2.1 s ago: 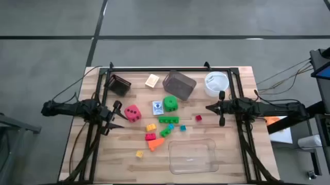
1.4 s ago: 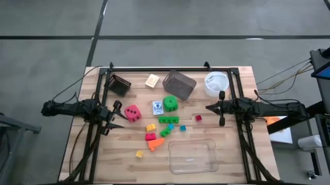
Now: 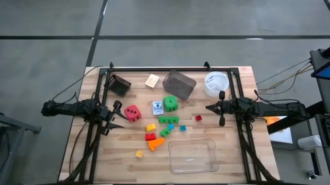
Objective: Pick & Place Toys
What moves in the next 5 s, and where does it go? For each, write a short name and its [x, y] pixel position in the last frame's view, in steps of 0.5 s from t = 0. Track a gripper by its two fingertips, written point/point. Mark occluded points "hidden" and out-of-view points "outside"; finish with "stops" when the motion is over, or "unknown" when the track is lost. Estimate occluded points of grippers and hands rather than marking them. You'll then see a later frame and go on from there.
robot's left gripper: [128, 120]/[124, 128] [128, 120]/[125, 127] [128, 119]/[125, 127] [129, 117]/[126, 125] [130, 108]/[129, 115] [131, 108]/[130, 115] [131, 108]/[130, 115] [131, 108]/[130, 115] [131, 108]/[130, 115] [133, 105]/[133, 112] [135, 104]/[136, 111]
robot's right gripper: [206, 108]/[206, 107] [206, 107]/[206, 107] [206, 105]/[206, 105] [207, 104]/[207, 104] [207, 105]/[207, 105] [207, 105]/[207, 104] [207, 102]/[207, 102] [204, 106]/[204, 104] [198, 114]/[199, 103] [200, 119]/[199, 107] [200, 122]/[198, 111]

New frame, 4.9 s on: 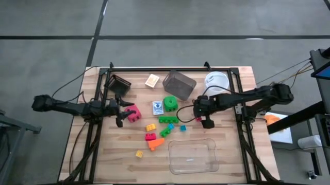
small red block: [199, 118] [199, 118] hidden hidden hidden [193, 134] [194, 144] hidden [193, 147] stops
robot's left gripper: [135, 105]/[135, 111] [137, 104]/[138, 110] [137, 104]/[138, 110] [137, 104]/[138, 110] [137, 103]/[138, 110] [137, 103]/[138, 110] [137, 104]/[138, 110] [137, 104]/[138, 110] [137, 104]/[138, 110] [138, 107]/[138, 114] [148, 113]/[147, 124]
robot's right gripper: [200, 121]/[198, 110] [199, 123]/[197, 112] [199, 120]/[198, 116] [196, 119]/[196, 116] [189, 125]/[188, 122] [193, 138]/[191, 134] [194, 149]/[192, 145] [196, 151]/[194, 146] [196, 154]/[192, 143] [191, 146]/[188, 139] [196, 135]/[194, 129]

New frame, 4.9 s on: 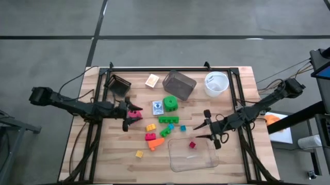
orange wedge block: [156, 144] [156, 144] [156, 144] [155, 142] [158, 141] [164, 139] [170, 137] [177, 139] [181, 146] [182, 156] [183, 161]
robot's left gripper: [144, 110]/[143, 119] [155, 123]/[155, 136] [158, 136]/[159, 148] [156, 134]/[158, 145] [154, 132]/[155, 139] [154, 134]/[155, 139] [173, 134]/[172, 140] [182, 139]/[180, 145] [187, 145]/[184, 152] [186, 147]/[182, 156] [183, 139]/[178, 152]

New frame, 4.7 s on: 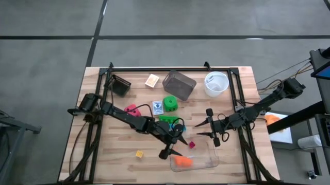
yellow rectangular block: hidden hidden hidden [153, 123] hidden hidden [174, 136] [177, 142] [179, 146] stops
robot's left gripper: [187, 145]/[182, 156] [172, 130]/[170, 142] [155, 121]/[155, 132] [152, 117]/[152, 126] [152, 120]/[152, 125] [163, 119]/[163, 124] [176, 136]/[174, 141] [181, 146]/[179, 151] [181, 145]/[177, 155] [180, 145]/[176, 154] [180, 140]/[177, 150]

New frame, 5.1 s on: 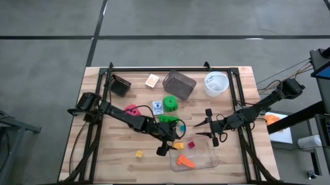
red rectangular block: hidden hidden hidden hidden hidden [138, 120] [138, 121] hidden [156, 132] [168, 133] [179, 146]
robot's left gripper: [180, 139]/[177, 150] [173, 126]/[172, 136] [147, 124]/[152, 131] [137, 120]/[144, 126] [134, 117]/[140, 123] [132, 116]/[138, 123] [133, 121]/[137, 126] [139, 128]/[140, 128] [157, 136]/[157, 137] [170, 140]/[170, 140] [178, 150]/[178, 151]

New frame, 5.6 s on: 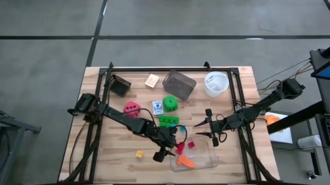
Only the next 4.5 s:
short green block: [164, 126] [164, 126] [164, 126] [164, 126] hidden [160, 125] [161, 124] [161, 122] [170, 134] [179, 146]
robot's left gripper: [179, 148]/[175, 156] [174, 136]/[172, 146] [164, 120]/[164, 129] [163, 119]/[163, 128] [159, 121]/[159, 127] [158, 125]/[158, 127] [158, 128]/[158, 128] [160, 126]/[160, 126] [170, 135]/[170, 135] [177, 147]/[177, 147]

